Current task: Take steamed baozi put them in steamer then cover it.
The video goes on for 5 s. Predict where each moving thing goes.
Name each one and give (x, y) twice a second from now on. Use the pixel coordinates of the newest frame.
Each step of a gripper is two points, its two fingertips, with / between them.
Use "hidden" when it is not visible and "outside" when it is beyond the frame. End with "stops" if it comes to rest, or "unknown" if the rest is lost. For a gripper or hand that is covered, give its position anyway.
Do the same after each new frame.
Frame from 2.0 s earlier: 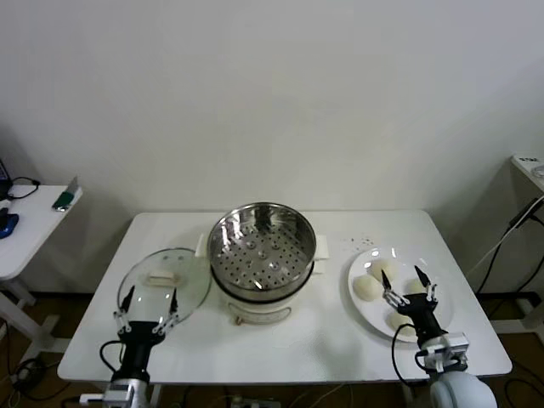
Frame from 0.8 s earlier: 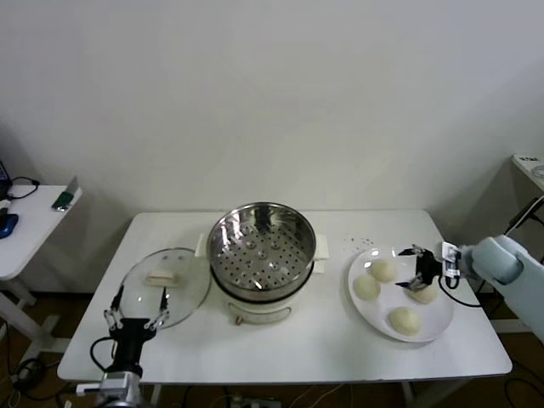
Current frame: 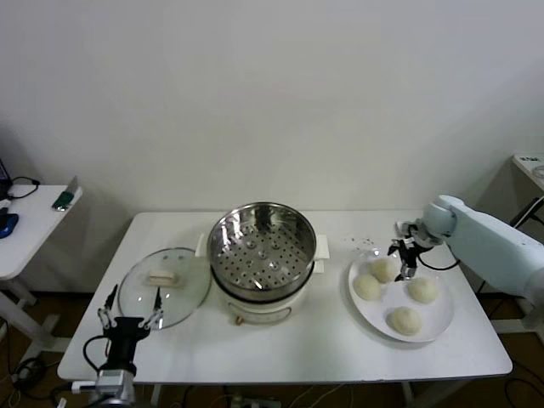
white baozi: (383, 270) (383, 270) (382, 269) (377, 252) (356, 209) (305, 200) (280, 218) (260, 233) stops
robot's left gripper: (116, 284)/(157, 287) (110, 288)/(152, 290) (105, 289)/(147, 291) (104, 293)/(146, 295) (107, 300)/(149, 303) (105, 303)/(147, 305) (102, 302)/(144, 305) (104, 304)/(145, 306) (102, 311)/(144, 313) (110, 313)/(151, 316) (109, 311)/(150, 313)
robot's right gripper: (390, 256)/(396, 282) (386, 259)/(393, 284) (385, 260)/(390, 281) (378, 237)/(388, 257) (336, 189)/(356, 206) (281, 200)/(307, 207) (255, 221)/(281, 222) (251, 232)/(277, 231) (252, 223)/(282, 224) (283, 192)/(310, 209) (358, 223)/(372, 251)

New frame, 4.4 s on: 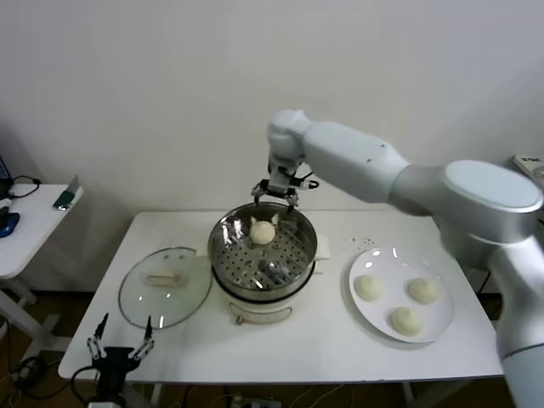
white baozi: (367, 287) (367, 287) (367, 287) (367, 287) (367, 287) (367, 282) (361, 262) (312, 244) (262, 226) (241, 244) (241, 257)
robot's left gripper: (107, 313)/(148, 315) (110, 312)/(152, 314) (101, 306)/(143, 306) (97, 308)/(140, 307) (95, 307)/(138, 307) (96, 307)/(139, 307) (101, 308)/(144, 310) (115, 306)/(158, 309) (119, 297)/(162, 302) (118, 301)/(160, 306) (116, 302)/(158, 307)
robot's right gripper: (270, 197)/(299, 210) (346, 210)/(362, 238) (377, 261)/(386, 290) (375, 272)/(381, 300) (368, 275)/(373, 302) (367, 275)/(372, 298) (369, 233)/(375, 255) (319, 190)/(323, 214) (257, 210)/(262, 234) (241, 237)/(246, 261) (244, 243)/(249, 269)

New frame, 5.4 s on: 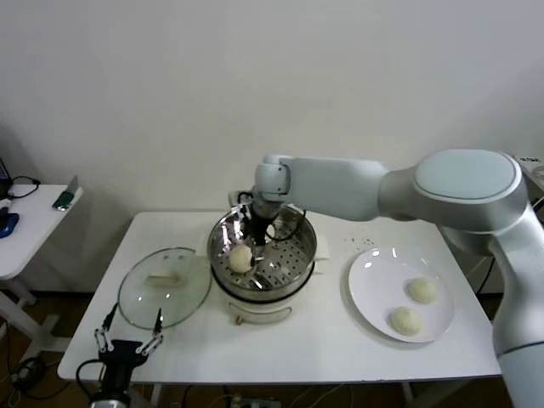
white baozi: (405, 320) (405, 320) (405, 320) (405, 320) (405, 320) (405, 320) (404, 320) (405, 307) (372, 250) (310, 222) (277, 260)
robot's left gripper: (116, 303)/(158, 308) (116, 302)/(158, 306) (110, 297)/(152, 300) (109, 299)/(151, 303) (111, 305)/(153, 308) (111, 312)/(153, 315) (111, 314)/(152, 317) (114, 315)/(155, 318) (120, 311)/(161, 314) (115, 303)/(156, 306) (114, 296)/(156, 300)
robot's right gripper: (251, 236)/(258, 263) (296, 222)/(307, 251) (356, 253)/(369, 284) (399, 292)/(412, 324) (408, 302)/(421, 334) (403, 303)/(416, 334) (402, 309)/(415, 337) (401, 299)/(414, 322) (360, 235)/(382, 252) (292, 222)/(320, 229) (264, 263)/(293, 262)

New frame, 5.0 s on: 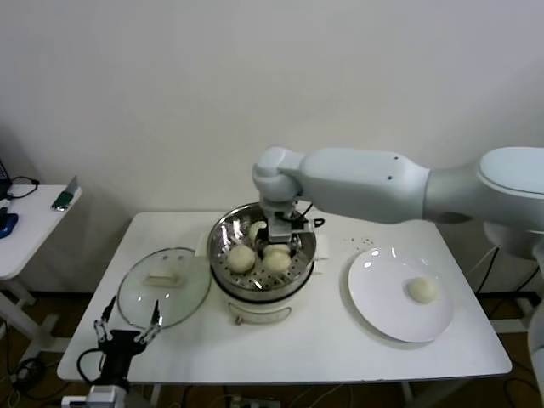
white baozi: (277, 260) (273, 272) (271, 277) stops
white baozi: (422, 290) (422, 290) (422, 290) (422, 290) (422, 290) (422, 290) (422, 290) (421, 289) (414, 277) (397, 247) (337, 212)
robot's left gripper: (114, 296)/(156, 300) (116, 298)/(156, 302) (114, 299)/(154, 303) (115, 298)/(156, 302) (118, 299)/(159, 303) (119, 302)/(159, 307) (116, 308)/(157, 312) (115, 307)/(156, 311) (115, 309)/(155, 313) (122, 306)/(163, 310) (128, 300)/(168, 305)
robot's right gripper: (264, 263)/(293, 262) (260, 281)/(289, 277) (260, 271)/(294, 266) (288, 224)/(319, 238) (368, 228)/(384, 256) (416, 267)/(426, 296) (425, 275)/(433, 304) (421, 278)/(430, 305) (421, 279)/(428, 302) (395, 236)/(399, 258) (336, 188)/(339, 211)

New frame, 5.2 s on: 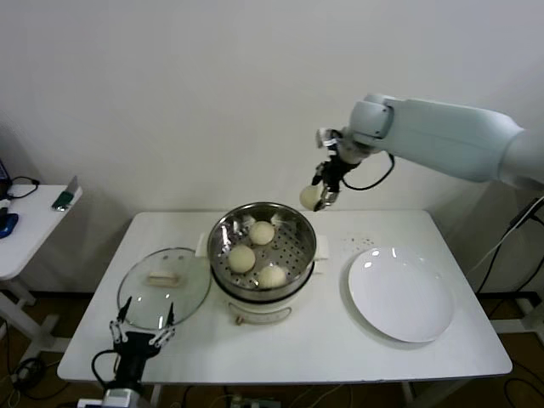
white baozi: (313, 197) (288, 222) (288, 241) (290, 248) stops
robot's left gripper: (130, 297)/(170, 302) (129, 295)/(169, 300) (129, 295)/(169, 300) (128, 295)/(167, 301) (123, 297)/(163, 303) (118, 293)/(158, 299) (119, 285)/(160, 293) (128, 277)/(159, 294) (148, 271)/(164, 292) (155, 266)/(162, 286) (158, 256)/(163, 275)
robot's right gripper: (312, 190)/(315, 213) (288, 214)/(291, 237) (292, 233)/(296, 256) (292, 231)/(297, 258) (289, 212)/(293, 240) (295, 183)/(291, 212) (322, 170)/(304, 196) (363, 186)/(336, 203) (397, 216)/(367, 226) (406, 234)/(375, 242) (406, 240)/(375, 248)

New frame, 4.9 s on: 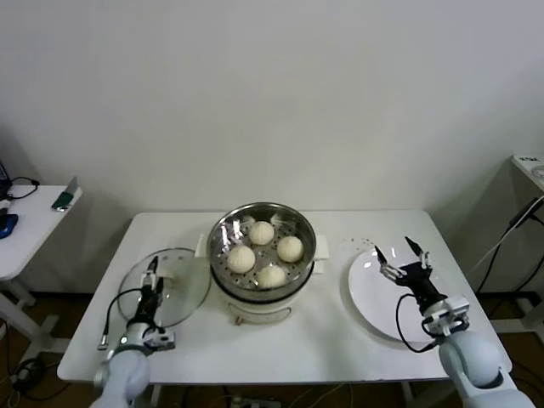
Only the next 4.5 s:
glass lid with white handle: (164, 288) (164, 288) (162, 289) (155, 286) (122, 279) (122, 257) (167, 240) (216, 237) (240, 239) (258, 241)
robot's left gripper: (157, 257)/(163, 277) (159, 251)/(164, 269) (162, 256)/(165, 264) (156, 259)/(157, 261) (123, 247)/(124, 249) (110, 223)/(112, 225) (157, 204)/(158, 206) (214, 199)/(214, 202) (255, 204)/(255, 207) (262, 208)/(262, 210)
robot's right gripper: (406, 239)/(375, 248) (404, 243)/(373, 252) (402, 245)/(372, 254) (404, 243)/(373, 253) (404, 240)/(374, 250) (396, 239)/(367, 250) (391, 241)/(363, 252) (396, 236)/(368, 247) (406, 234)/(377, 244) (411, 233)/(382, 241)

